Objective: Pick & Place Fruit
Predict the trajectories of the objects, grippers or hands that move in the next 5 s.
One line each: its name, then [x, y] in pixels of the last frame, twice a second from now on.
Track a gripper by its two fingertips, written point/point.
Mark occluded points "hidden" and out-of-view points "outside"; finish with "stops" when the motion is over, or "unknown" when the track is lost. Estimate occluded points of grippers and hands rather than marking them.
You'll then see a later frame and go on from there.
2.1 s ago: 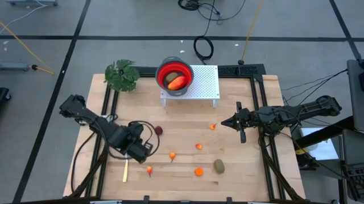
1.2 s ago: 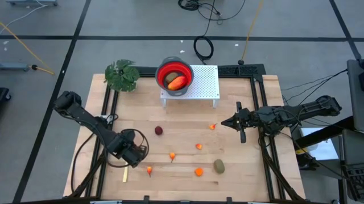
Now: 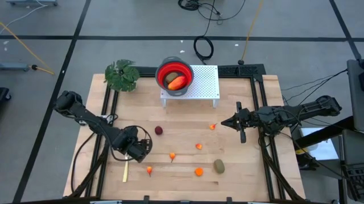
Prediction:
dark red pomegranate: hidden hidden hidden hidden hidden hidden hidden [168, 151] [161, 156] [160, 150] [165, 132]
robot's left gripper: [131, 145]/[142, 145] [131, 148]/[142, 147] [132, 149]/[143, 149] [133, 150]/[143, 150] [135, 149]/[142, 149] [148, 146]/[153, 148] [168, 147]/[170, 153] [174, 145]/[172, 156] [161, 155]/[156, 167] [164, 145]/[159, 156] [169, 129]/[164, 129]

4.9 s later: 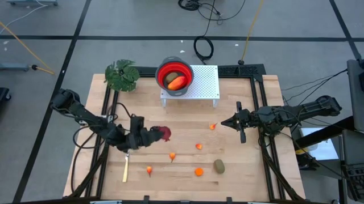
dark red pomegranate: [164, 133] [170, 125] [176, 117] [179, 106] [170, 82] [164, 72] [167, 74] [167, 76] [166, 77] [166, 78] [167, 80]
robot's left gripper: [169, 130]/[164, 132] [169, 127]/[165, 127] [181, 127]/[181, 128] [182, 102]/[184, 105] [170, 76]/[176, 80] [163, 67]/[168, 72] [167, 73]/[172, 78] [166, 75]/[170, 80] stops
robot's right gripper: [221, 123]/[221, 123] [221, 123]/[221, 123] [221, 123]/[221, 123] [221, 123]/[221, 123] [221, 123]/[221, 123] [221, 123]/[221, 123] [221, 123]/[221, 123] [221, 123]/[221, 123] [221, 121]/[221, 121] [230, 118]/[230, 117] [231, 117]/[231, 117]

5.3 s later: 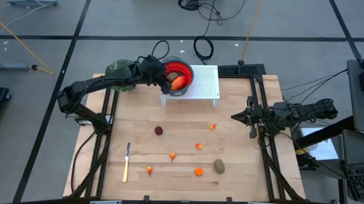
robot's left gripper: [166, 76]/[172, 82] [168, 63]/[175, 71] [161, 93]/[168, 101] [154, 111]/[162, 118] [148, 124]/[157, 129] [152, 128]/[162, 131] [152, 126]/[162, 126] [153, 126]/[162, 126] [154, 130]/[163, 130] [156, 130]/[163, 130] [166, 125]/[171, 127]

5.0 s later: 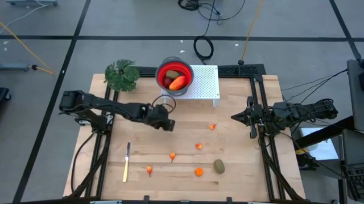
dark red pomegranate: hidden [180, 120] [173, 122] [166, 122] [173, 118] [179, 106] [174, 90] [169, 77] [168, 76] [167, 81] [167, 82]
robot's left gripper: [166, 125]/[171, 127] [185, 119]/[185, 123] [180, 121]/[174, 126] [172, 120]/[164, 126] [179, 115]/[174, 124] [184, 97]/[186, 106] [177, 82]/[181, 89] [170, 71]/[174, 77] [170, 71]/[173, 77] [168, 77]/[171, 83] [168, 79]/[172, 85]

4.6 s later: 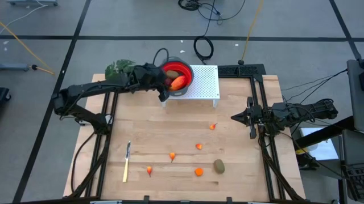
robot's left gripper: [168, 79]/[171, 85] [168, 79]/[172, 85] [169, 78]/[172, 85] [168, 72]/[173, 81] [168, 75]/[172, 82] [172, 100]/[173, 105] [171, 124]/[172, 126] [164, 155]/[164, 155] [157, 169]/[157, 169] [151, 171]/[153, 172] [145, 169]/[153, 173]

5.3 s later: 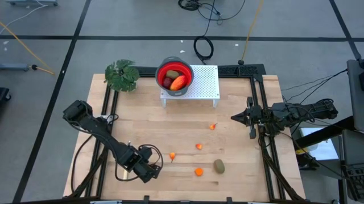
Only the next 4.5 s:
robot's left gripper: [143, 167]/[153, 172] [144, 167]/[152, 171] [145, 169]/[152, 172] [148, 174]/[153, 176] [148, 170]/[154, 172] [148, 169]/[153, 171] [148, 169]/[153, 171] [147, 163]/[150, 165] [148, 163]/[151, 164] [160, 148]/[162, 151]

